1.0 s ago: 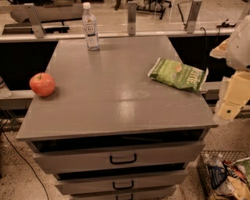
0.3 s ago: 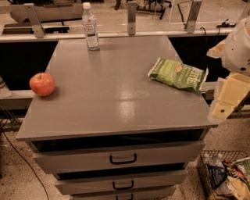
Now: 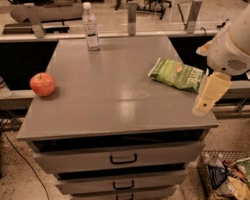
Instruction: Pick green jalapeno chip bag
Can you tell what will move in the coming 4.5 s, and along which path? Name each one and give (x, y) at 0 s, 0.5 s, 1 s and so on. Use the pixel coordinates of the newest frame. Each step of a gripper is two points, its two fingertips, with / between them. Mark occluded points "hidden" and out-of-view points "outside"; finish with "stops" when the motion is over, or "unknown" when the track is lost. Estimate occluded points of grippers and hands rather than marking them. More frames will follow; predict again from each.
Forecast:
green jalapeno chip bag: (178, 75) (178, 75) (178, 75) (178, 75) (178, 75) (177, 71) (173, 69) (163, 64) (147, 51) (141, 42)
robot gripper: (198, 112)/(197, 51) (181, 99)/(186, 46) (173, 92)/(180, 48) (169, 88)/(176, 54) (166, 84)/(172, 61) (164, 77)/(168, 62) (161, 71)/(163, 62) (153, 65)/(154, 58) (138, 49)/(140, 43) (132, 39)/(134, 33)

